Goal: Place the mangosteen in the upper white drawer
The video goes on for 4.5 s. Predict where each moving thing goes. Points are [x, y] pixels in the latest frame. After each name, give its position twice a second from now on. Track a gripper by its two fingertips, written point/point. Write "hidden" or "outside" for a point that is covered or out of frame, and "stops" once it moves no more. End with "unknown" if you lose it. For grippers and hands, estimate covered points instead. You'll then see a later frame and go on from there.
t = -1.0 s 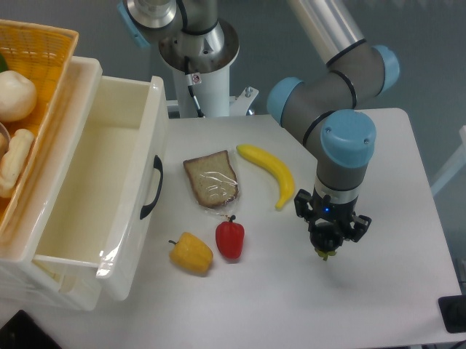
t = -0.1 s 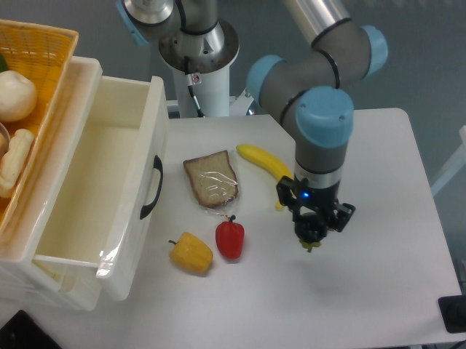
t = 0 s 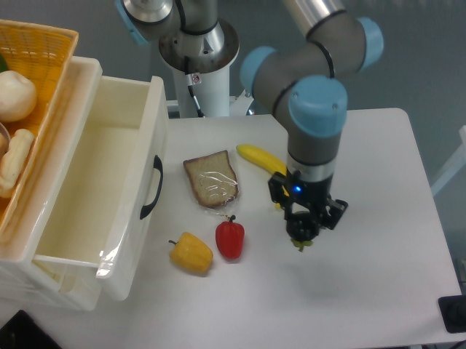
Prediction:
dark mangosteen with green stem: [302, 230] [235, 201] [169, 166] [122, 156] [102, 158] [101, 170] [108, 198] stops
gripper: [304, 225]/[304, 225] [240, 200]/[240, 200] [171, 162]/[171, 162] [123, 152]/[123, 152] [104, 154]/[103, 153] [108, 173]/[98, 162] [115, 181]/[87, 148] [120, 181]/[89, 148] [220, 186]/[177, 162] [309, 204]/[265, 189]

